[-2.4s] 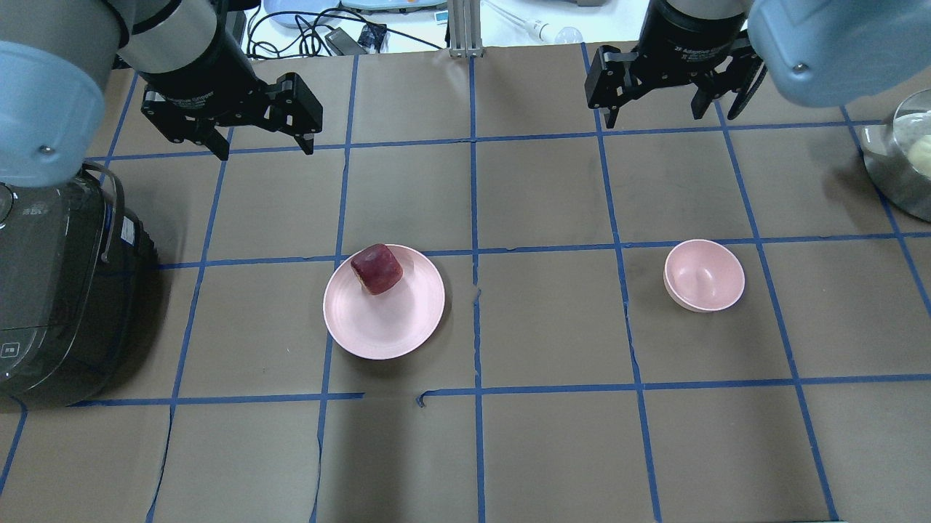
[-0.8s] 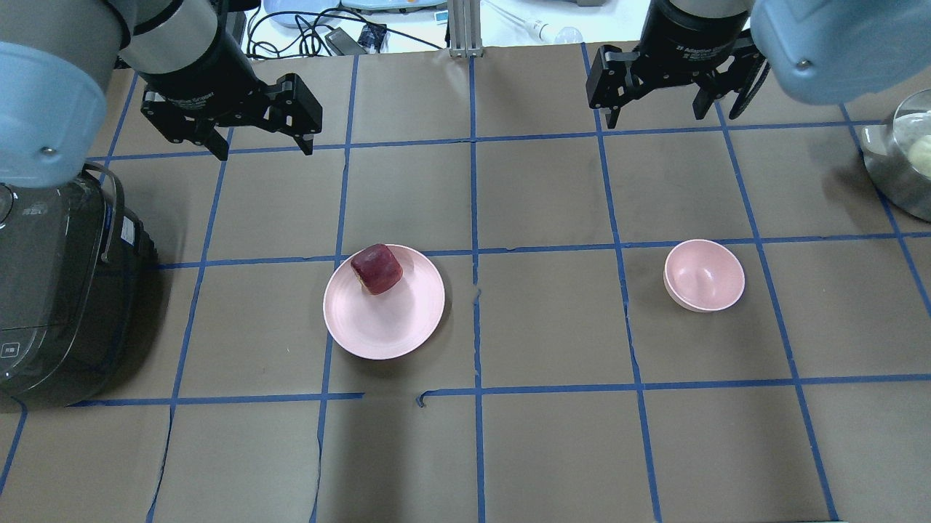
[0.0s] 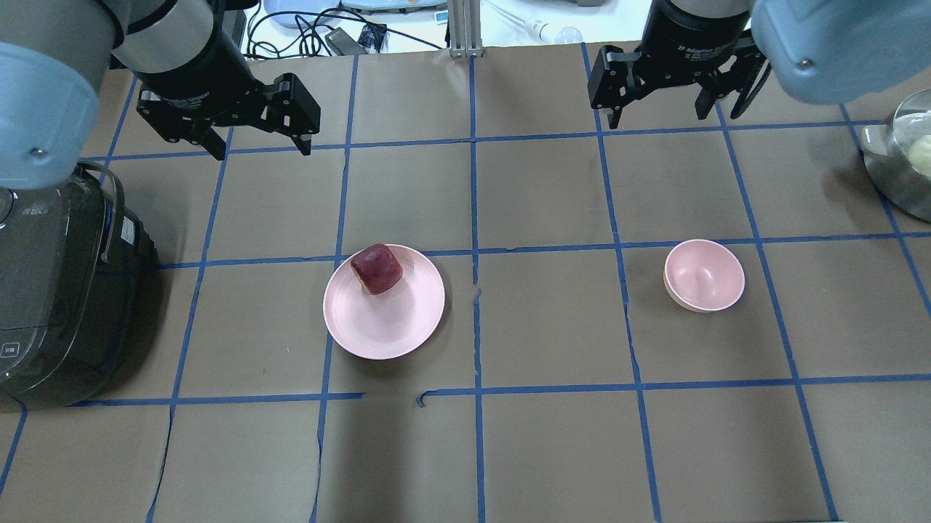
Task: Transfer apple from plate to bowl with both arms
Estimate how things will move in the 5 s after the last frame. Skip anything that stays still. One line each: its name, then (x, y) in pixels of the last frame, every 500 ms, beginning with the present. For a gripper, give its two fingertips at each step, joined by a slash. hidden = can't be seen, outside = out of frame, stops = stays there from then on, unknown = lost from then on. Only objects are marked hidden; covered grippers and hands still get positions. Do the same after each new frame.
dark red apple: (377, 269) (377, 269) (377, 269) (377, 269) (377, 269) (377, 269) (379, 268) (381, 267) (383, 259) (386, 230) (388, 213)
small pink bowl: (704, 275) (704, 275) (704, 275) (704, 275) (704, 275) (704, 275) (704, 275) (704, 275) (703, 275) (700, 271) (667, 256)
robot's left gripper: (227, 154)/(305, 149) (223, 152)/(302, 147) (227, 153)/(305, 148) (239, 167)/(315, 161) (286, 209)/(347, 197) (325, 251)/(373, 222) (358, 274)/(400, 242) (364, 284)/(404, 254) (371, 276)/(403, 254) (371, 240)/(405, 220) (372, 221)/(410, 207)
robot's right gripper: (619, 116)/(697, 112) (620, 116)/(698, 111) (621, 116)/(698, 111) (623, 115)/(701, 110) (691, 108)/(769, 101) (753, 158)/(825, 155) (736, 224)/(797, 223) (716, 266)/(765, 264) (716, 283)/(747, 282) (731, 279)/(734, 279) (715, 257)/(718, 257)

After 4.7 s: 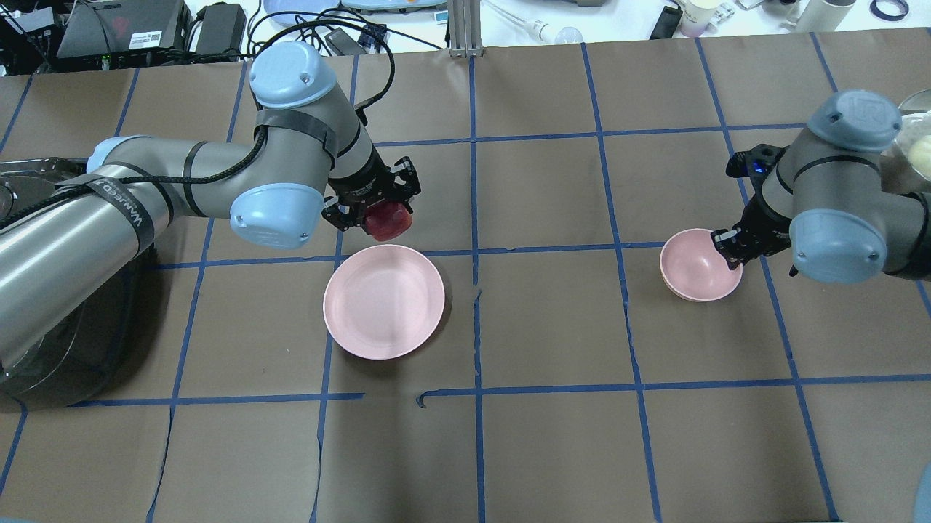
dark red apple: (386, 218) (389, 209) (399, 208) (410, 209) (440, 214) (499, 227) (544, 235) (561, 260) (564, 271) stops
small pink bowl: (701, 264) (642, 250) (609, 258) (578, 268) (560, 275) stops
robot's left gripper: (371, 229)/(407, 211) (374, 217)/(413, 205) (376, 208)/(416, 198) (384, 210)/(424, 201) (415, 219)/(455, 209) (480, 230)/(521, 218) (530, 239)/(571, 228) (546, 265)/(585, 255) (542, 276)/(584, 268) (515, 250)/(570, 244) (373, 198)/(431, 190)
robot's right gripper: (733, 268)/(736, 268) (681, 253)/(684, 253) (610, 267)/(613, 268) (592, 276)/(599, 277) (607, 239)/(652, 244) (653, 165)/(719, 168) (666, 104)/(745, 105) stops

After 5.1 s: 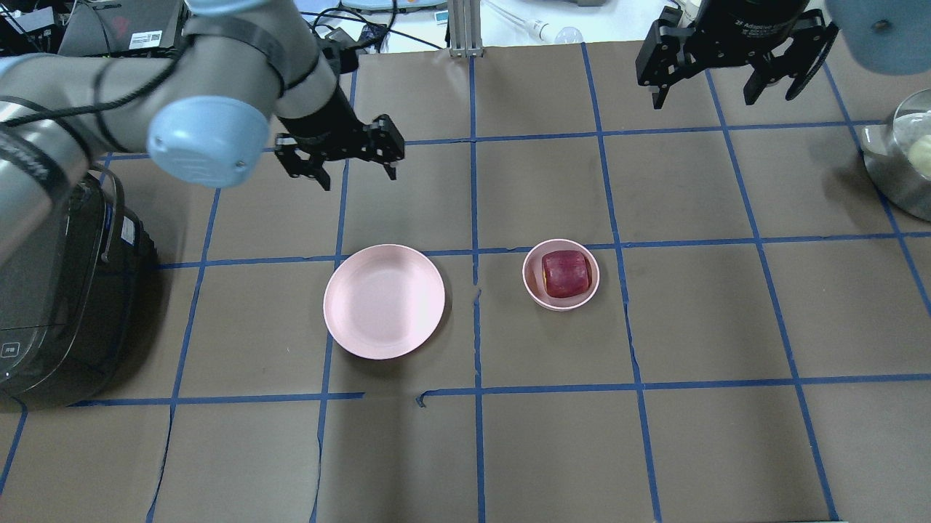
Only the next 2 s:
robot's left gripper: (331, 187)/(391, 177) (209, 166)/(289, 157) (194, 177)/(277, 168) (181, 170)/(264, 159) (97, 162)/(191, 145)

